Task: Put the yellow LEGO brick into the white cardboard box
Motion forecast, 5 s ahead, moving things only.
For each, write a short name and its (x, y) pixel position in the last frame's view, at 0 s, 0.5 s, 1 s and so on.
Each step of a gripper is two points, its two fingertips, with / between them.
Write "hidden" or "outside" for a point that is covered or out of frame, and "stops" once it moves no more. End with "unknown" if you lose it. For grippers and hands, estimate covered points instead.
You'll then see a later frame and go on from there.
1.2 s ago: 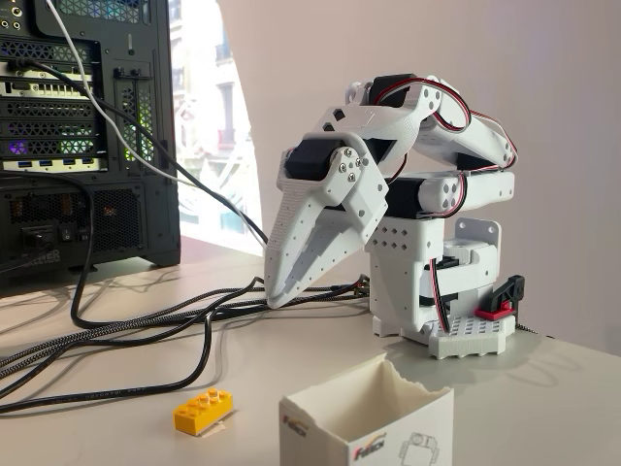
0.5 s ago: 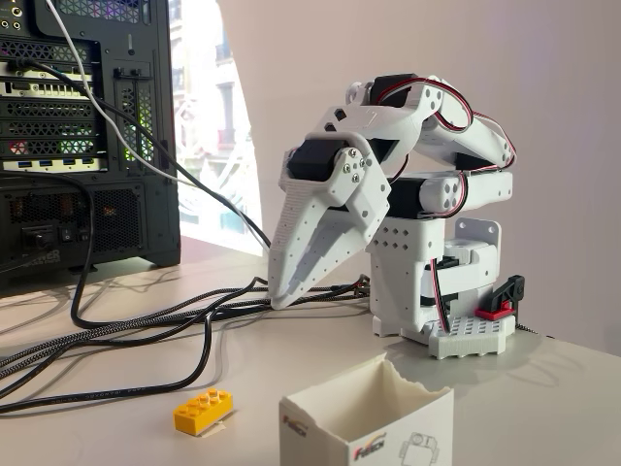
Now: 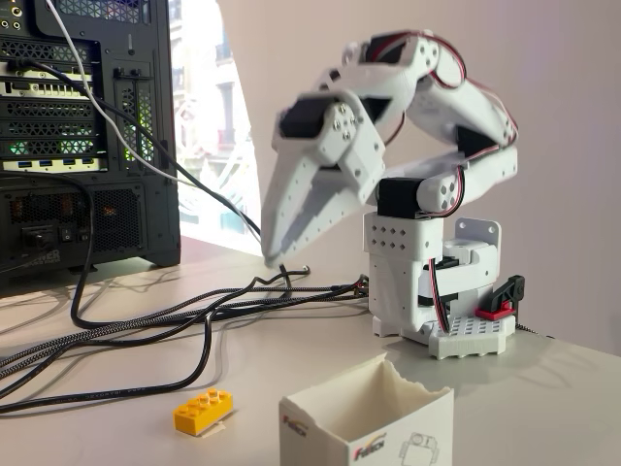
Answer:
yellow LEGO brick: (203, 412) (203, 412) (203, 412) (203, 412) (203, 412) (202, 412) (208, 409) (211, 381) (232, 309) (291, 268) (351, 264)
gripper: (268, 260)/(268, 260) (202, 244)/(202, 244) (190, 304)/(189, 303) (201, 351)/(163, 333) (215, 404)/(162, 380) (232, 424)/(175, 401) (226, 427)/(211, 421) (224, 408)/(208, 403) (226, 308)/(206, 305) (318, 289)/(296, 285) (365, 293)/(342, 288)

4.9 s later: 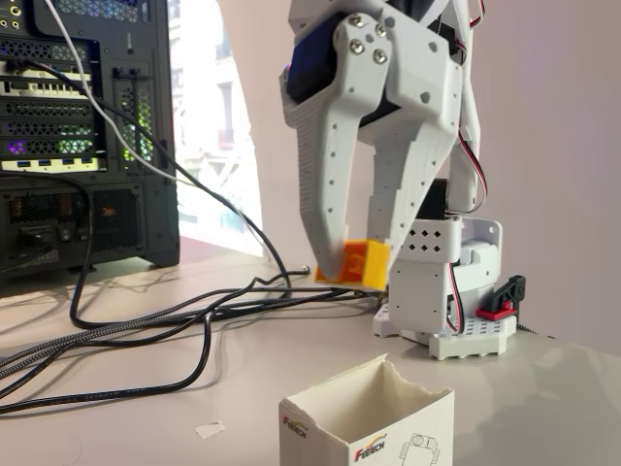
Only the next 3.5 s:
gripper: (362, 291)/(339, 286) (367, 329)/(317, 322) (330, 302)/(330, 302) (270, 302)/(270, 302) (273, 314)/(273, 314) (270, 302)/(270, 302) stops

